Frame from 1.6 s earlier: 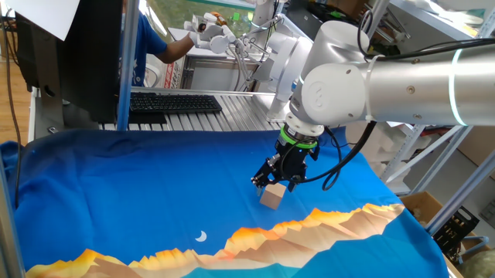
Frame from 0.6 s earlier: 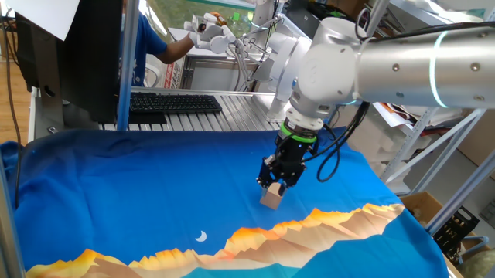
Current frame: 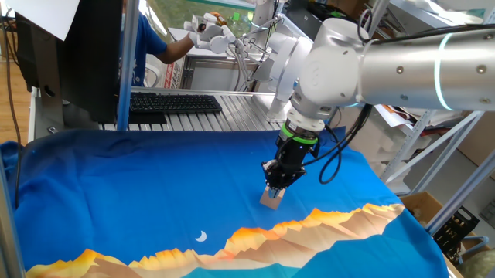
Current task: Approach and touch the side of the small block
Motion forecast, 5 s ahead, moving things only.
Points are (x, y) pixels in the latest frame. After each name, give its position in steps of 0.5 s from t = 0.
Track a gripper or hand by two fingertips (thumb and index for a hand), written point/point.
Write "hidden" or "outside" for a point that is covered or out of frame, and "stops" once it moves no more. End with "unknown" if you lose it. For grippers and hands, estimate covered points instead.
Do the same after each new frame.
black robot gripper: (271, 196)/(274, 197) (270, 196)/(273, 197) (269, 195)/(272, 196) (266, 189)/(269, 189) (264, 181)/(266, 182) (261, 172)/(263, 173) stops
operator's gloved hand: (199, 36)/(201, 29) (198, 36)/(200, 29) (197, 36)/(200, 29) (195, 32)/(197, 25) (194, 30)/(197, 23) (195, 28)/(198, 21) (195, 28)/(198, 21) (195, 29)/(197, 22) (193, 30)/(196, 23) (192, 34)/(195, 27) (194, 45)/(197, 38)

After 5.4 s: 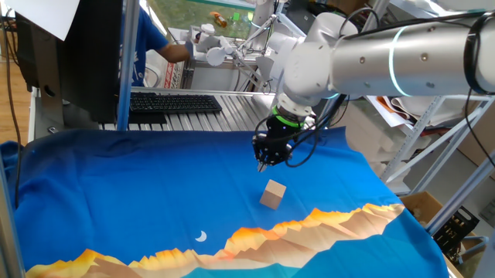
black robot gripper: (258, 171)/(261, 171) (257, 167)/(259, 168) (252, 153)/(254, 154) (252, 152)/(255, 153) (254, 156)/(258, 157) (258, 165)/(260, 166) (261, 171)/(263, 171) (262, 177)/(264, 178) (261, 178)/(263, 179) (258, 178)/(261, 179) (256, 178)/(258, 179)
operator's gloved hand: (193, 45)/(197, 37) (191, 44)/(194, 36) (191, 40)/(193, 32) (192, 41)/(195, 33) (195, 45)/(198, 37) (196, 49)/(200, 42) (199, 56)/(202, 48) (199, 59)/(203, 52) (198, 59)/(202, 53) stops

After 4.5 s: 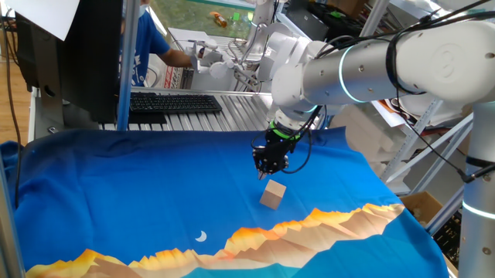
black robot gripper: (258, 178)/(261, 179) (256, 178)/(258, 179) (253, 178)/(255, 179) (251, 178)/(253, 178) stops
operator's gloved hand: (196, 59)/(200, 53) (195, 59)/(199, 52) (193, 58)/(197, 51) (192, 58)/(195, 51) (192, 58)/(195, 51) (191, 57)/(195, 50) (191, 50)/(194, 42) stops

